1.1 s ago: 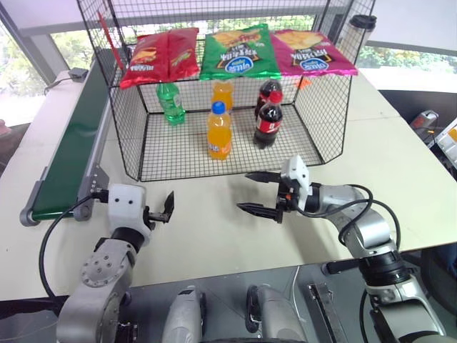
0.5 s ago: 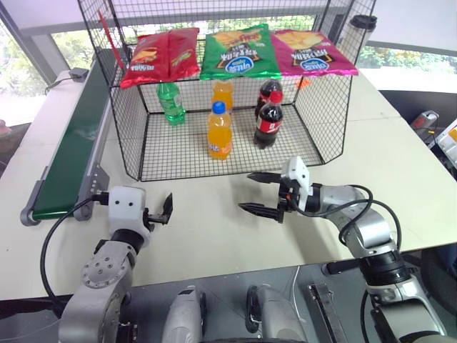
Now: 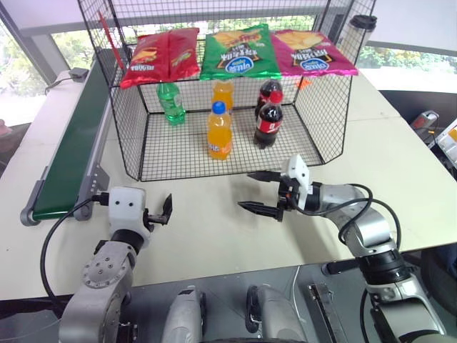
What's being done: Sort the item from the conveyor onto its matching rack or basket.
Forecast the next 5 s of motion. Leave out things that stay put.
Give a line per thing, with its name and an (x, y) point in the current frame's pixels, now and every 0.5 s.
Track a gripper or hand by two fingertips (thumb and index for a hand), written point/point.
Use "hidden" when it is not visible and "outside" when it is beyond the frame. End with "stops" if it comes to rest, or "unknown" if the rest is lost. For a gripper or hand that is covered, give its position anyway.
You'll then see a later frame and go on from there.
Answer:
green soda bottle with yellow cap: hidden hidden (78, 50) (84, 65) (76, 84) (65, 112) (52, 140) (36, 173) (25, 187) (34, 176) (85, 155)
left gripper: (125, 197)/(171, 193) (124, 194)/(171, 191) (113, 187)/(163, 182) (90, 190)/(141, 186) (51, 191)/(104, 184) (43, 202)/(98, 194) (29, 198)/(84, 190) (24, 190)/(75, 182) (22, 185)/(61, 178) (25, 176)/(67, 170) (74, 157)/(113, 152)
right gripper: (247, 174)/(238, 203) (248, 173)/(238, 200) (246, 171)/(237, 199) (244, 173)/(235, 200) (242, 174)/(233, 202) (238, 176)/(232, 206) (231, 178)/(229, 214) (231, 177)/(227, 212) (233, 177)/(228, 212) (235, 178)/(231, 212) (241, 172)/(234, 203)
human hand: outside outside (67, 42)/(87, 44) (70, 45)/(89, 59) outside outside outside outside outside outside outside

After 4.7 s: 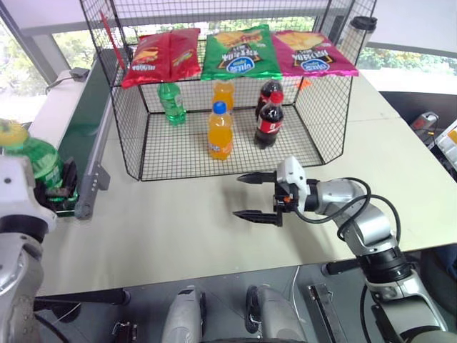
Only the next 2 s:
green soda bottle with yellow cap: (37, 163) (117, 149) (160, 132) (166, 135) (166, 137)
left gripper: (27, 165)/(72, 160) (105, 151)/(140, 147) (149, 133)/(176, 130) (148, 132)/(183, 130) (140, 142)/(180, 139)
right gripper: (236, 179)/(233, 213) (244, 167)/(234, 197) (248, 163)/(235, 191) stops

